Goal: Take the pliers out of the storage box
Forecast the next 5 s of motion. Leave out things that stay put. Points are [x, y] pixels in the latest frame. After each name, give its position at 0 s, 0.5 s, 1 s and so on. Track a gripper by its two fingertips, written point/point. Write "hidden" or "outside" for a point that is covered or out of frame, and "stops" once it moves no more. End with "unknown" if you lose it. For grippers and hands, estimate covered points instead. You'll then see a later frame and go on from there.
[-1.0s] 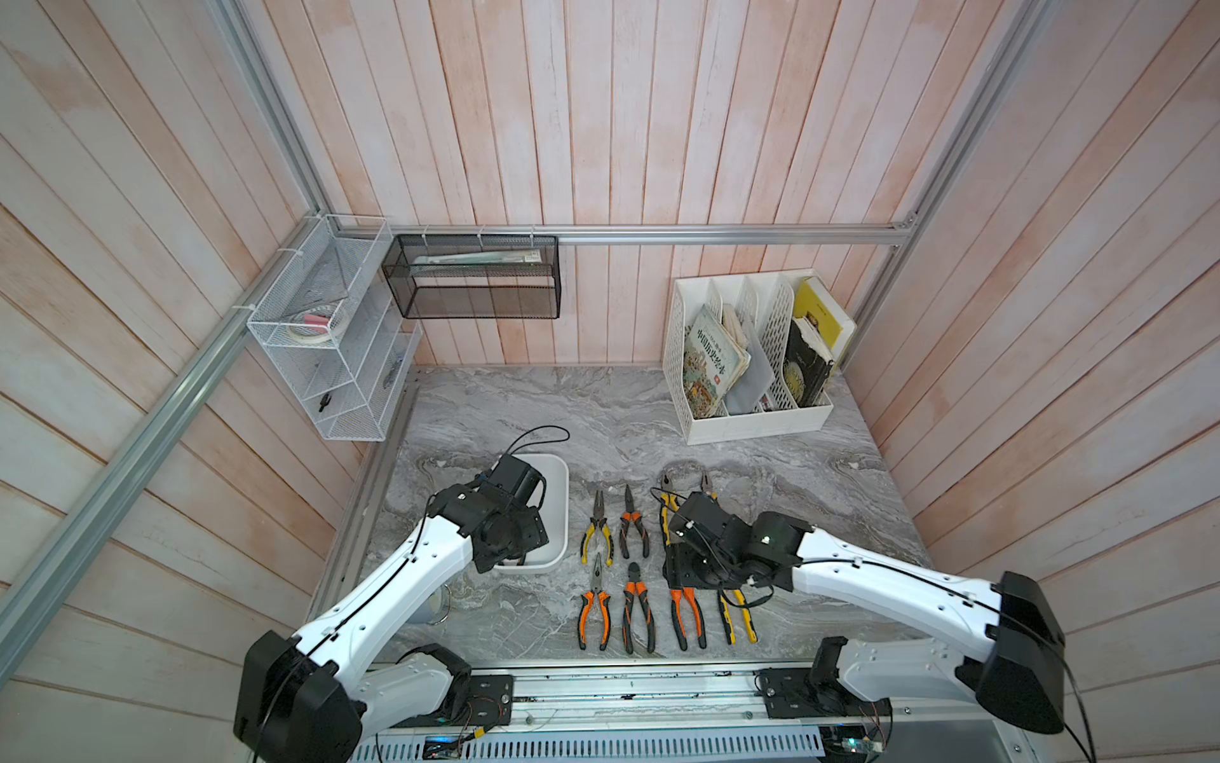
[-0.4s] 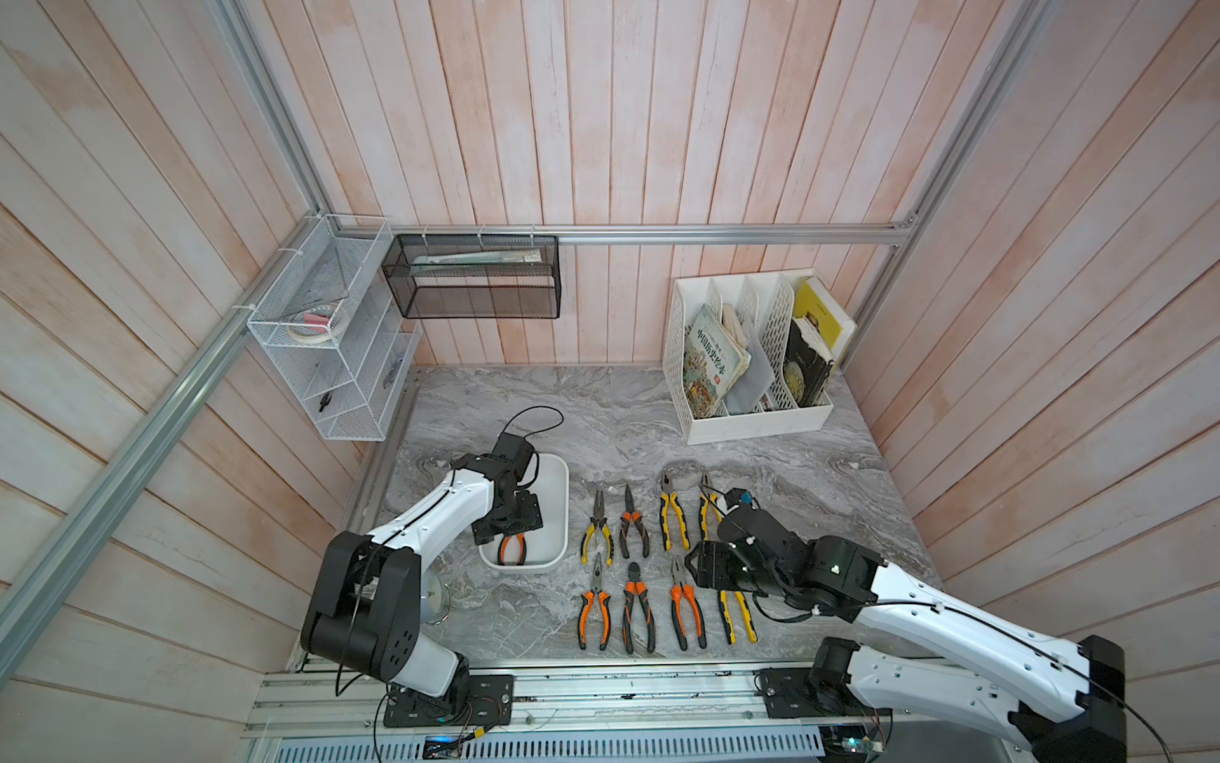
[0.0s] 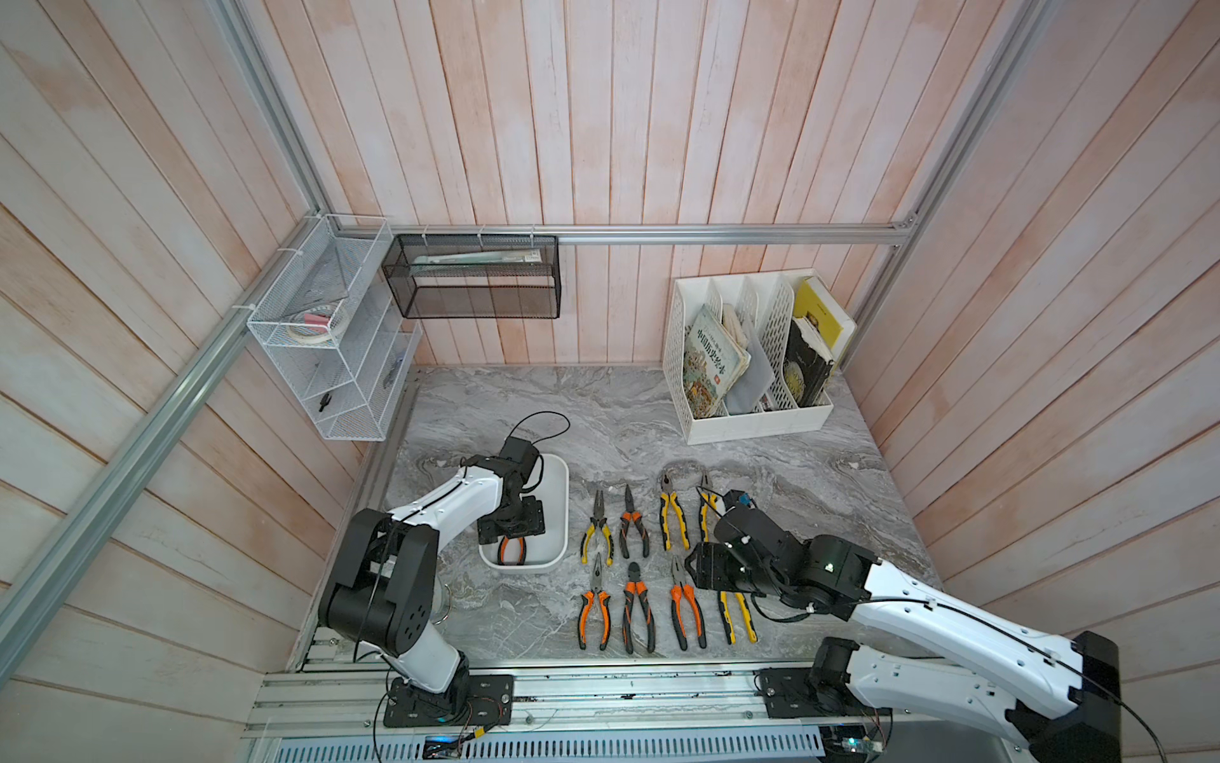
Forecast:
orange-handled pliers: [513, 530] [517, 530] [515, 530] [511, 500] [550, 504] [581, 523] [562, 525] [549, 520] stops
white plastic storage box: [522, 511] [522, 511] [522, 511] [522, 511] [522, 511] [515, 511] [498, 511] [488, 508] stops
robot's left gripper: [499, 538]/[536, 531] [508, 541]/[530, 538] [505, 538]/[526, 534] [500, 499]/[522, 494] [556, 503]/[577, 499] [580, 529]/[601, 525] [547, 531]/[567, 526] [538, 517]/[559, 515] stops
robot's right gripper: [686, 563]/[720, 567] [686, 566]/[719, 569] [688, 566]/[722, 569] [695, 560]/[727, 565] [703, 565]/[735, 572] [711, 571]/[742, 580] [715, 573]/[745, 583] [714, 577]/[745, 587] stops

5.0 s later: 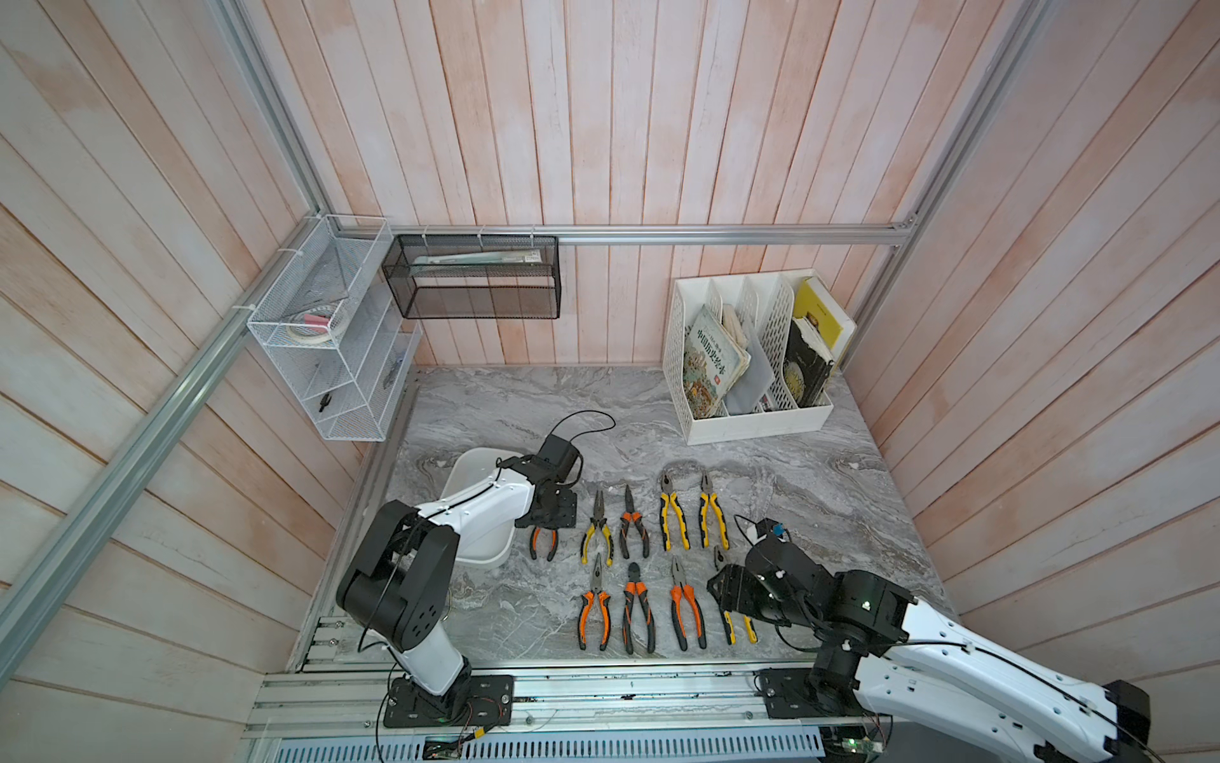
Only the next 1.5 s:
robot's left gripper: [536, 517]/[569, 517] [528, 467]/[568, 465] [437, 452]/[496, 450] [422, 478]/[472, 465]
robot's right gripper: [709, 585]/[741, 595] [713, 555]/[748, 564] [745, 457]/[800, 451] [780, 484]/[828, 489]

